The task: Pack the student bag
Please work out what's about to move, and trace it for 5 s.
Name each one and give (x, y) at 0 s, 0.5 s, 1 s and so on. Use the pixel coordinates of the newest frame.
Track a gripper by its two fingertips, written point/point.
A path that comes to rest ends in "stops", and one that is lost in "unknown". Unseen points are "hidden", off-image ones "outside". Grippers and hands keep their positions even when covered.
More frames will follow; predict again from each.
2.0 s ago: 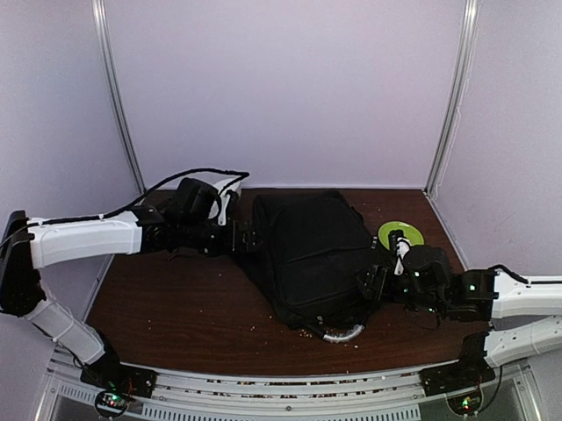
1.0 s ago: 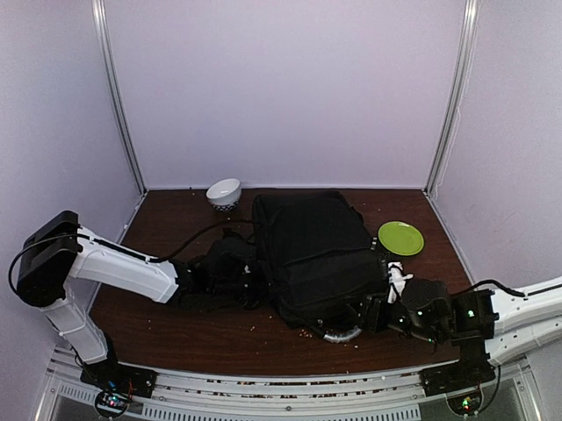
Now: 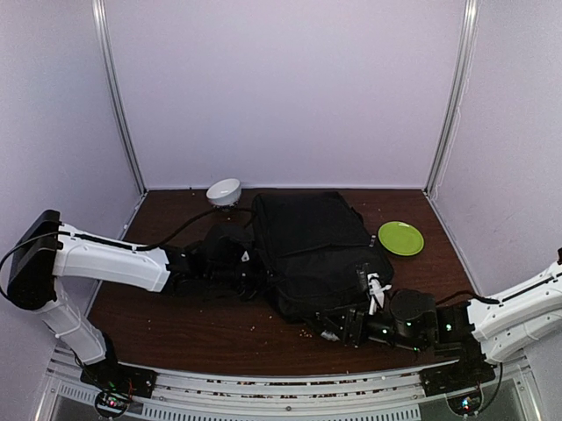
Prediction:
black backpack: (317, 256) (318, 255) (318, 255) (318, 255) (318, 255) (317, 255) (315, 255) (313, 255) (306, 256) (302, 256) (298, 255)
left gripper: (278, 282)/(278, 278) (278, 279)/(278, 275) (278, 279)/(278, 275) (278, 279)/(278, 275) (278, 279)/(277, 274) (277, 278)/(276, 274) (273, 280)/(272, 276) (266, 275)/(265, 270) (253, 269)/(253, 262) (249, 272)/(248, 264) (245, 297)/(243, 288)
right gripper: (311, 323)/(319, 313) (310, 324)/(318, 314) (307, 321)/(316, 313) (306, 319)/(317, 311) (307, 318)/(318, 309) (315, 317)/(325, 309) (340, 317)/(343, 312) (345, 319)/(349, 315) (323, 322)/(328, 315) (319, 307)/(323, 298) (336, 284)/(341, 274)

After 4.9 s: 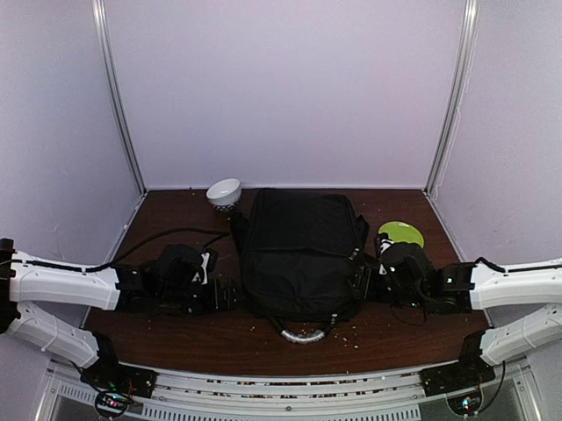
black backpack: (301, 256) (277, 248) (273, 246) (273, 246) (273, 246) (277, 245) (282, 250) stops
left gripper: (249, 299)/(247, 290) (217, 285)/(214, 276) (196, 278)/(188, 267) (207, 280)/(203, 267) (221, 291)/(217, 280) (229, 277)/(227, 270) (237, 279)/(236, 273) (244, 283)/(243, 278) (255, 296)/(254, 290) (267, 308)/(264, 301) (279, 318)/(278, 310)
right gripper: (346, 282)/(351, 273) (267, 294)/(269, 286) (317, 278)/(322, 267) (324, 275)/(330, 267) (313, 291)/(320, 281) (313, 282)/(321, 273) (319, 286)/(326, 277) (301, 306)/(308, 298) (304, 303)/(312, 294) (308, 299)/(316, 290) (310, 298)/(317, 289)

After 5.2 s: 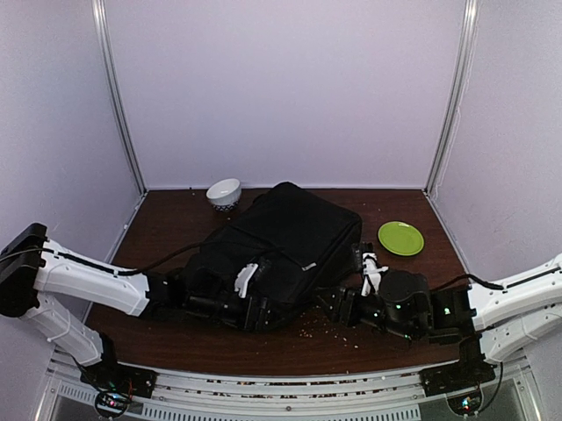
left gripper: (283, 321)/(283, 313) (261, 319)/(260, 310) (248, 304)/(246, 295) (242, 293)/(241, 284) (240, 292)/(239, 283) (244, 292)/(243, 283) (252, 292)/(249, 283) (259, 292)/(255, 282) (258, 294)/(253, 284) (254, 296)/(250, 286) (252, 297)/(248, 288)
right gripper: (310, 298)/(317, 289) (310, 306)/(317, 298) (294, 319)/(301, 310) (301, 305)/(310, 296) (331, 270)/(340, 261) (335, 257)/(343, 249) (323, 258)/(330, 250) (311, 259)/(318, 251) (296, 280)/(303, 272) (280, 306)/(287, 298) (270, 320)/(278, 311)

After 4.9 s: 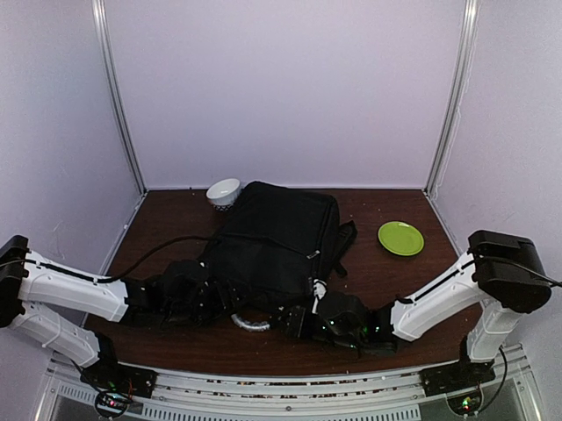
left gripper: (252, 297)/(248, 288) (252, 297)/(248, 288) (252, 297)/(248, 288) (252, 297)/(248, 288) (258, 301)/(254, 291) (264, 300)/(262, 290) (263, 293)/(259, 284) (260, 293)/(258, 286) (257, 294)/(256, 288) (254, 294)/(253, 289) (250, 295)/(249, 290)
right gripper: (270, 320)/(278, 311) (270, 319)/(279, 310) (271, 317)/(279, 310) (273, 315)/(280, 309) (280, 314)/(283, 310) (283, 314)/(286, 310) (284, 314)/(286, 310) (283, 314)/(286, 310) (284, 313)/(287, 309) (286, 312)/(288, 307) (289, 310)/(292, 305)

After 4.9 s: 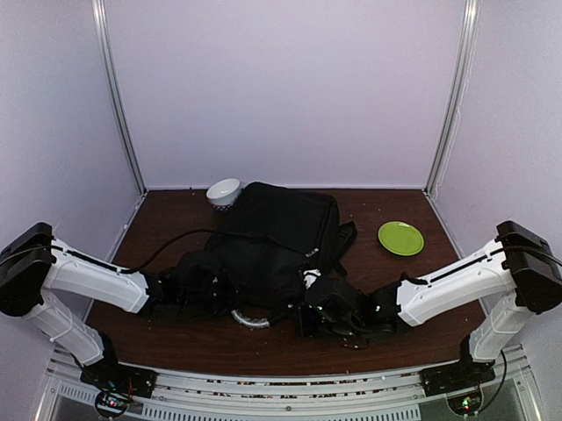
black backpack: (275, 248) (273, 249) (269, 252) (260, 256) (252, 260) (248, 262) (246, 262) (245, 262) (242, 262) (240, 262) (238, 261)
left gripper: (251, 295)/(250, 289) (244, 295)/(243, 290) (234, 297)/(233, 291) (216, 296)/(215, 291) (201, 295)/(200, 289) (197, 294)/(196, 289) (195, 292)/(194, 287) (192, 288)/(192, 283) (189, 286)/(188, 280) (186, 282)/(185, 277) (183, 279)/(182, 274)
right gripper: (287, 310)/(290, 306) (303, 305)/(305, 301) (314, 296)/(320, 288) (303, 302)/(310, 292) (282, 316)/(287, 307) (267, 323)/(273, 315) (261, 326)/(267, 317) (261, 324)/(267, 316) (258, 323)/(265, 314) (270, 321)/(276, 313) (268, 320)/(273, 312)

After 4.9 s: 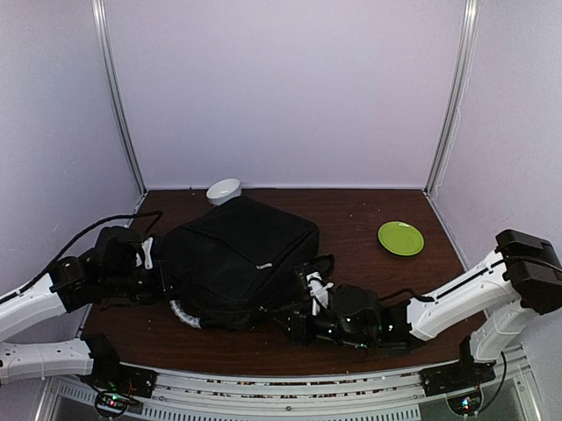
right gripper: (270, 320)/(275, 312) (261, 321)/(265, 311) (253, 321)/(256, 310) (250, 320)/(254, 310) (249, 319)/(253, 310) (247, 318)/(251, 310) (243, 319)/(247, 312) (239, 320)/(243, 313) (236, 320)/(240, 313) (238, 320)/(242, 313) (241, 319)/(245, 312)

